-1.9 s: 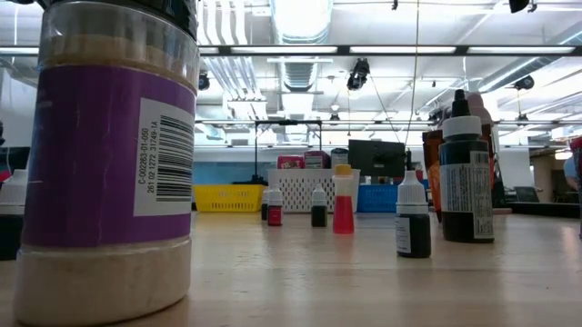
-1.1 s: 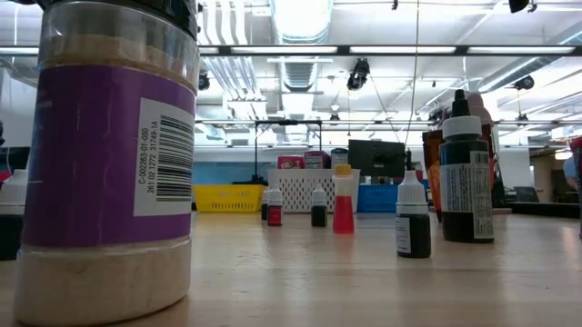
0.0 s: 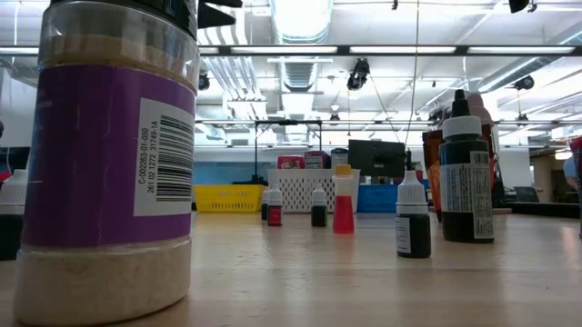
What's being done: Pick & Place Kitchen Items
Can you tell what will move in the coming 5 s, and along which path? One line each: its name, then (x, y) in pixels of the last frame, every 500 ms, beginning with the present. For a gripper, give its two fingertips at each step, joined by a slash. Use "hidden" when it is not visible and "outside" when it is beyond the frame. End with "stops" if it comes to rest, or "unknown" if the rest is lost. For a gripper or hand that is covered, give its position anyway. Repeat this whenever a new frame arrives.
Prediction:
robot's left gripper: (235, 23)/(243, 7) (230, 36)/(235, 20) (215, 52)/(217, 36) (204, 52)/(204, 35) (191, 47)/(189, 31) (193, 45)/(192, 32) (201, 43)/(201, 31) (213, 44)/(215, 33) (218, 44)/(220, 32) stops
robot's right gripper: outside outside outside (419, 6)/(420, 9) outside outside outside outside outside outside outside

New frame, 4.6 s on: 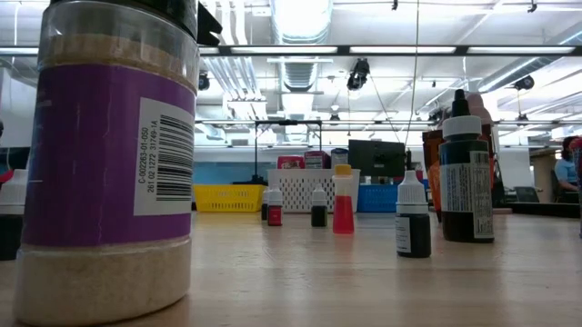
yellow Corn Pops cereal box: hidden hidden hidden hidden hidden (518, 4) (413, 3) (354, 9) (344, 15) (343, 19) (342, 21)
robot's left gripper: (218, 45)/(221, 32) (217, 45)/(221, 32) (217, 45)/(221, 32) (217, 45)/(221, 32) (217, 46)/(221, 32) (218, 34)/(215, 11) (227, 17)/outside (263, 5)/outside (307, 9)/outside (323, 12)/outside (328, 2)/outside
robot's right gripper: outside outside outside outside outside outside outside outside/(365, 6) outside/(359, 13) (361, 3)/(357, 20) (360, 3)/(357, 20)

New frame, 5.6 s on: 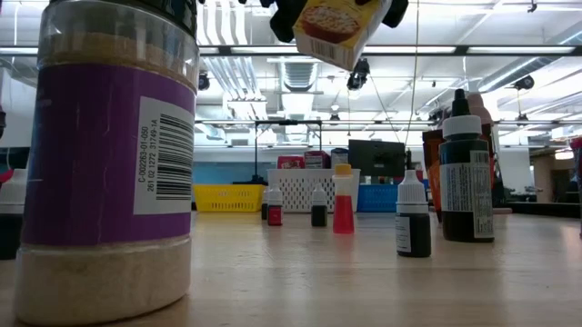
yellow Corn Pops cereal box: (341, 22) (331, 11) (324, 10) (315, 9) (312, 15) (311, 19) (312, 21) (329, 53) (388, 179) (387, 204) (387, 204)
dark green dropper bottle with white cap: (319, 207) (319, 207) (319, 207) (319, 207) (319, 207) (319, 207) (319, 207) (313, 209) (287, 217) stops
robot's left gripper: (334, 10)/outside outside outside (338, 9)/outside (334, 10)/outside (335, 9)/outside (333, 5)/outside (329, 11)/outside (311, 34)/(310, 10) (300, 86)/(301, 67) (295, 79)/(298, 61)
robot's right gripper: (359, 3)/(355, 20) outside/(346, 13) (337, 2)/(335, 21) outside/(326, 13) (324, 3)/(323, 18) (323, 5)/(323, 20) (323, 6)/(323, 21) (342, 3)/(340, 25) (367, 19)/(366, 36) (405, 67)/(402, 73) (396, 105)/(404, 114)

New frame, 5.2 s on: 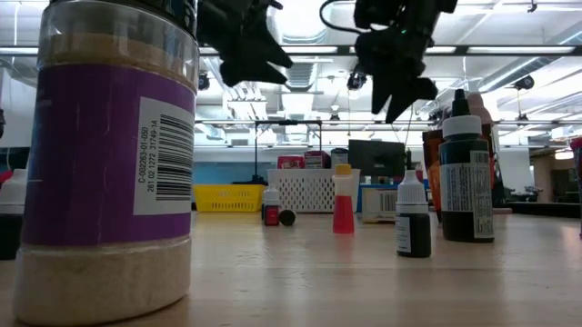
robot's left gripper: (281, 81)/(287, 65) (269, 76)/(273, 61) (251, 73)/(254, 61) (228, 71)/(229, 59) (229, 66)/(229, 55) (237, 44)/(238, 31) (237, 41)/(238, 27) (236, 44)/(237, 31) stops
robot's right gripper: (373, 113)/(386, 123) (379, 119)/(406, 131) (358, 150)/(400, 159) (359, 177)/(405, 181) (356, 172)/(400, 178) (320, 143)/(358, 161) (311, 131)/(346, 151) (301, 125)/(333, 148) (298, 120)/(329, 147) (297, 125)/(334, 143) (301, 118)/(336, 133)

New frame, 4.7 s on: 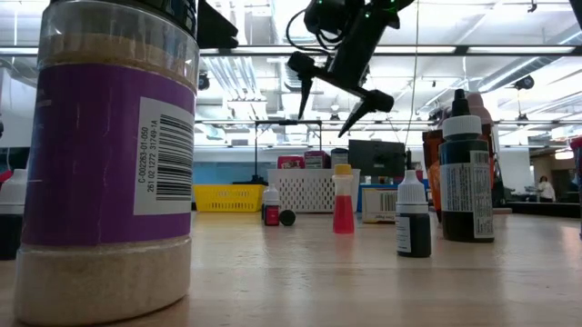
yellow Corn Pops cereal box: (387, 204) (387, 204) (387, 204) (387, 204) (387, 204) (387, 204) (387, 204) (390, 204) (395, 204) stops
robot's right gripper: (300, 119)/(337, 137) (310, 123)/(347, 137) (348, 143)/(394, 146) (359, 153)/(411, 153) (360, 172)/(413, 175) (361, 183)/(414, 186) (359, 197)/(410, 204) (365, 200)/(418, 205) (369, 203)/(423, 207) (378, 205)/(435, 206) (380, 205)/(432, 207)

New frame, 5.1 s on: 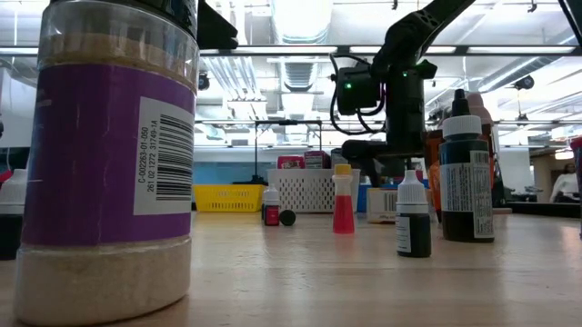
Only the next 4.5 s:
yellow Corn Pops cereal box: (398, 204) (375, 182) (352, 159) (332, 133) (328, 101) (319, 60) (310, 31) (309, 25) stops
robot's left gripper: (236, 47)/(236, 36) (236, 47)/(236, 36) (236, 47)/(236, 36) (236, 47)/(236, 36) (236, 47)/(236, 36) (237, 45)/(237, 34) (252, 26)/(256, 8) (272, 15)/outside (268, 7)/outside (282, 18)/outside
robot's right gripper: (381, 205)/(430, 207) (370, 202)/(407, 206) (330, 158)/(359, 163) (306, 114)/(331, 116) (305, 87)/(326, 89) (300, 37)/(321, 44) (294, 8)/(319, 18) (293, 7)/(317, 15) (289, 8)/(310, 9) (289, 9)/(311, 10)

